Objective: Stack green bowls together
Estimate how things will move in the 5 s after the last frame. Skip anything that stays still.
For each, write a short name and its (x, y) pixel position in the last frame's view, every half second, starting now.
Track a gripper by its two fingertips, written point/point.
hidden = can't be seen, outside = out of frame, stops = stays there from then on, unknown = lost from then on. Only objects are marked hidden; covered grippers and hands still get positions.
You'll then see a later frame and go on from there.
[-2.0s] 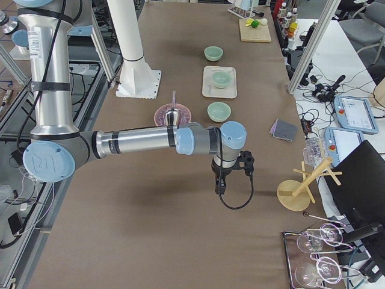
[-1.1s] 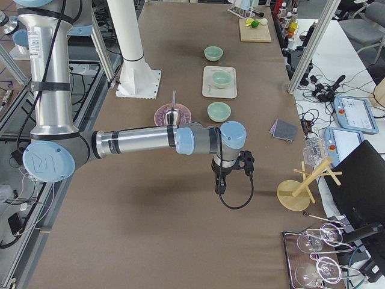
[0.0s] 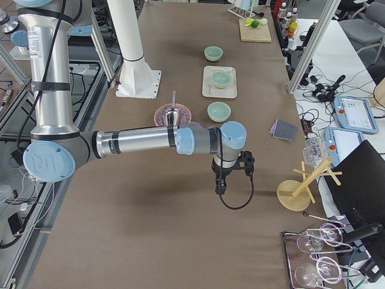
robot's left gripper: outside outside outside outside outside outside outside outside outside/(221, 4) (222, 18)/(222, 23) (220, 36)/(221, 42)
robot's right gripper: (217, 171)/(218, 191) (217, 171)/(219, 191) (218, 170)/(219, 190) (218, 170)/(220, 190) (218, 170)/(220, 190) (218, 170)/(220, 190) (218, 169)/(220, 189) (218, 169)/(220, 189) (220, 168)/(222, 188) (221, 166)/(223, 185) (222, 163)/(225, 181)

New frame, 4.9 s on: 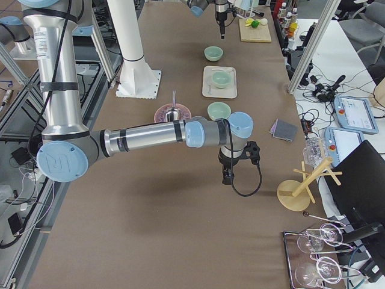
light green bowl: (214, 54) (214, 54) (214, 53) (217, 51) (221, 48) (224, 47) (226, 47) (227, 46) (228, 46) (228, 46) (226, 52)
light green bowl: (219, 111) (219, 111) (219, 111) (219, 111) (219, 111) (219, 111) (219, 111) (219, 111) (220, 109) (221, 107) (225, 102)
robot's left gripper: (221, 34)/(222, 39) (217, 42)/(218, 48) (214, 46)/(215, 52) (214, 50)/(214, 51) (216, 46)/(216, 46) (222, 42)/(222, 42) (224, 42)/(224, 42) (224, 42)/(224, 43) (224, 43)/(224, 43) (224, 43)/(224, 43) (224, 47)/(224, 47)
robot's right gripper: (222, 163)/(225, 182) (222, 160)/(225, 179) (224, 158)/(226, 176) (224, 154)/(226, 172) (226, 145)/(229, 162) (230, 123)/(233, 137) (222, 113)/(225, 125) (218, 112)/(220, 123) (217, 116)/(218, 123) (220, 118)/(220, 118) (226, 109)/(226, 109)

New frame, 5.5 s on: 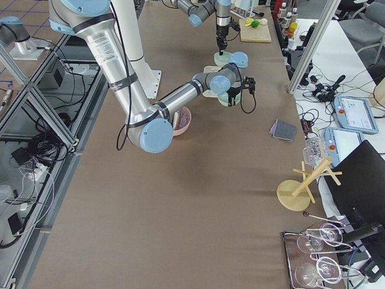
light green bowl: (224, 59) (222, 66) (221, 71) (221, 72) (222, 74) (222, 75) (222, 75) hidden hidden hidden hidden
robot's left gripper: (220, 56)/(220, 56) (218, 66)/(218, 66) (217, 67)/(217, 67) (219, 69)/(219, 69) (219, 70)/(220, 70) stops

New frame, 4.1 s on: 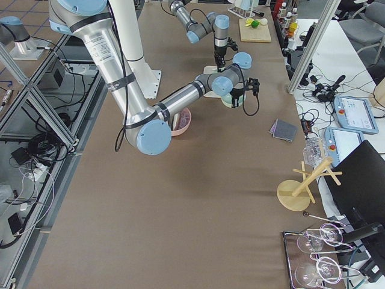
light green bowl: (232, 98) (232, 98) (232, 98) (231, 93) (228, 85) (225, 76) (223, 70) (223, 70) (223, 72) (223, 74) (223, 75)
robot's left gripper: (218, 72)/(218, 72) (218, 72)/(218, 73) (218, 72)/(219, 73) (219, 68)/(222, 73) (222, 58)/(227, 63) (223, 48)/(226, 53) (223, 42)/(225, 47) stops
robot's right gripper: (233, 106)/(233, 107) (233, 106)/(233, 107) (233, 106)/(233, 107) (233, 106)/(233, 107) (232, 101)/(232, 101) (227, 86)/(227, 86) (222, 76)/(222, 76) (220, 77)/(220, 77) (220, 79)/(220, 80) stops

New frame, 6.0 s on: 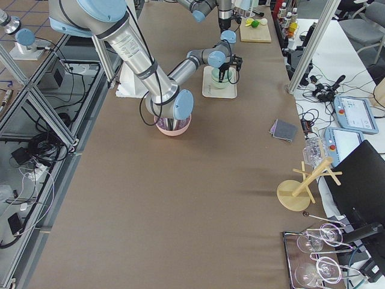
robot's left gripper: (223, 43)/(225, 48) (223, 43)/(225, 48) (223, 43)/(226, 48) (227, 35)/(230, 40) (228, 10)/(229, 16) outside outside outside stops
robot's right gripper: (220, 82)/(220, 82) (221, 83)/(221, 84) (222, 80)/(221, 84) (229, 73)/(227, 84) (231, 92)/(230, 103) (232, 133)/(235, 147) (230, 165)/(233, 183) (228, 180)/(231, 200) (231, 179)/(232, 200) stops

